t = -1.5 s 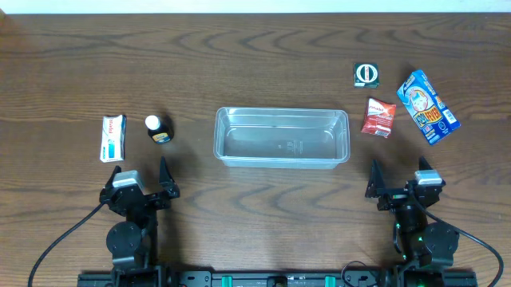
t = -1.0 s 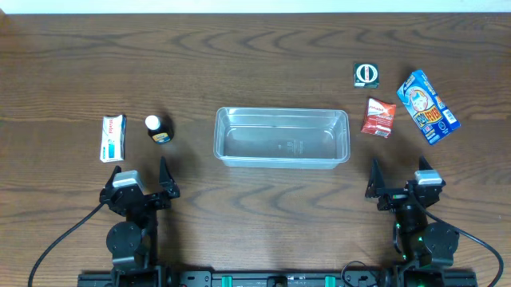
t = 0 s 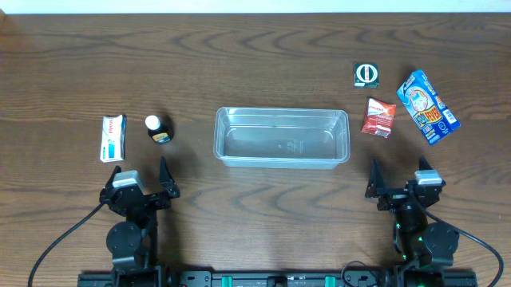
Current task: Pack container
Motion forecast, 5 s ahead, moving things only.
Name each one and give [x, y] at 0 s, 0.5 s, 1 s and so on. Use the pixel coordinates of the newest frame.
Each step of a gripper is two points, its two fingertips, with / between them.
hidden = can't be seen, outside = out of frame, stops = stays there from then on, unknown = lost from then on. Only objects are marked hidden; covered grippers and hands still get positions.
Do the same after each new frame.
blue carton: [428, 107] [428, 107] [428, 107] [428, 107] [428, 107] [428, 107] [428, 107] [420, 106] [379, 100] [337, 93] [308, 105]
right gripper: [374, 159]/[422, 157] [380, 155]/[431, 153] [386, 151]/[441, 148] [393, 118]/[413, 100] [400, 93]/[394, 63] [407, 99]/[409, 77] [415, 106]/[423, 90] [414, 110]/[428, 99] [383, 105]/[393, 93] [351, 101]/[357, 87] [325, 113]/[327, 98]

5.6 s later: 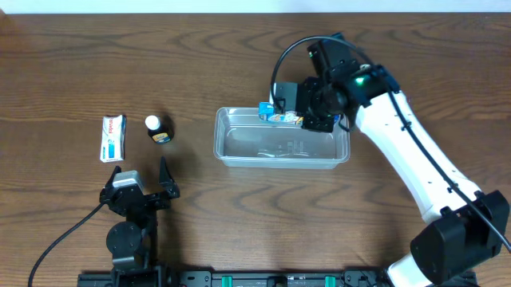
blue carton: [299, 115] [295, 133] [296, 136] [299, 135] [301, 134] [306, 131] [306, 128] stops
right gripper: [308, 124]/[311, 110] [301, 140]/[304, 126] [303, 143]/[305, 129] [305, 142]/[307, 128] [307, 141]/[309, 126] [311, 138]/[313, 124] [311, 136]/[312, 121] [310, 135]/[311, 119] [307, 131]/[304, 115] [305, 126]/[298, 110] [302, 123]/[292, 106]

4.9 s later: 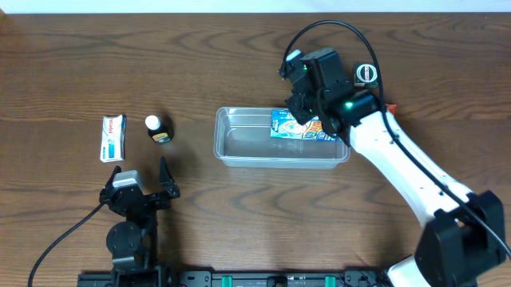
blue carton: [305, 126] [305, 126] [305, 126] [305, 127] [303, 134] [302, 140] stops
right gripper: [303, 123]/[292, 106] [300, 124]/[292, 108] [301, 129]/[293, 112] [301, 134]/[293, 117] [296, 140]/[287, 123] [291, 146]/[283, 129] [297, 135]/[289, 113] [311, 96]/[304, 67] [377, 84]/[379, 55] [368, 111]/[375, 85] [367, 117]/[375, 92]

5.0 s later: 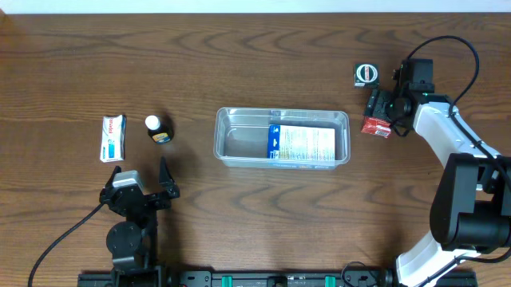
red medicine packet: [378, 117] [379, 118] [379, 119] [368, 113] [341, 95] [292, 108] [254, 132] [253, 138] [255, 140] stops
right gripper: [367, 117]/[375, 92] [365, 118]/[373, 93] [367, 120]/[376, 99] [360, 117]/[365, 98] [337, 105]/[334, 87] [289, 120]/[283, 104] [250, 140]/[245, 126] [248, 144]/[245, 129] [248, 145]/[247, 130] stops

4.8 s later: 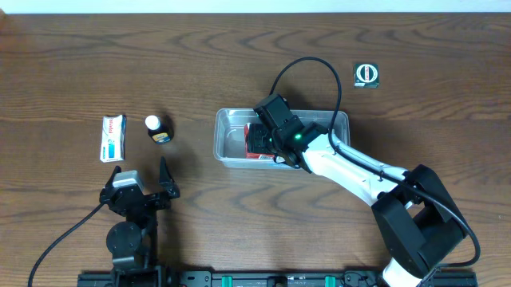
red medicine packet: [259, 141] [257, 141] [249, 142] stops
small dark green box with white ring: [366, 75] [366, 75] [366, 75] [366, 75] [366, 75] hidden [366, 75] [366, 75] [364, 69] [358, 54] [352, 39]
right gripper: [252, 147]/[252, 131] [250, 146]/[250, 130] [245, 148]/[247, 126] [243, 151]/[242, 127] [274, 135]/[273, 110] [355, 90]/[360, 64] [358, 74]/[363, 47] [357, 75]/[359, 51] [354, 77]/[353, 56] [350, 62]/[350, 44] [347, 48]/[347, 31]

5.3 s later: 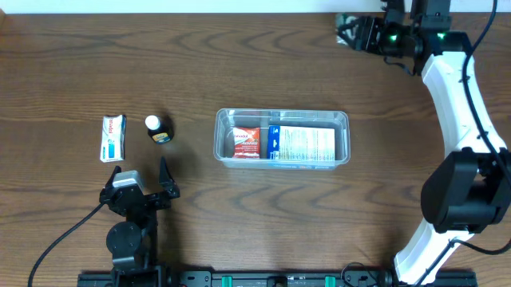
small dark green box with white ring: [349, 30] [276, 81] [242, 114] hidden hidden hidden hidden hidden hidden hidden hidden
right gripper: [345, 39]/[345, 23] [275, 88]/[271, 75] [242, 124]/[236, 110] [246, 135]/[240, 120] [243, 142]/[238, 126] [238, 144]/[234, 128] [236, 145]/[232, 129] [235, 146]/[232, 129] [233, 149]/[230, 130] [229, 150]/[226, 127] [226, 151]/[223, 125]

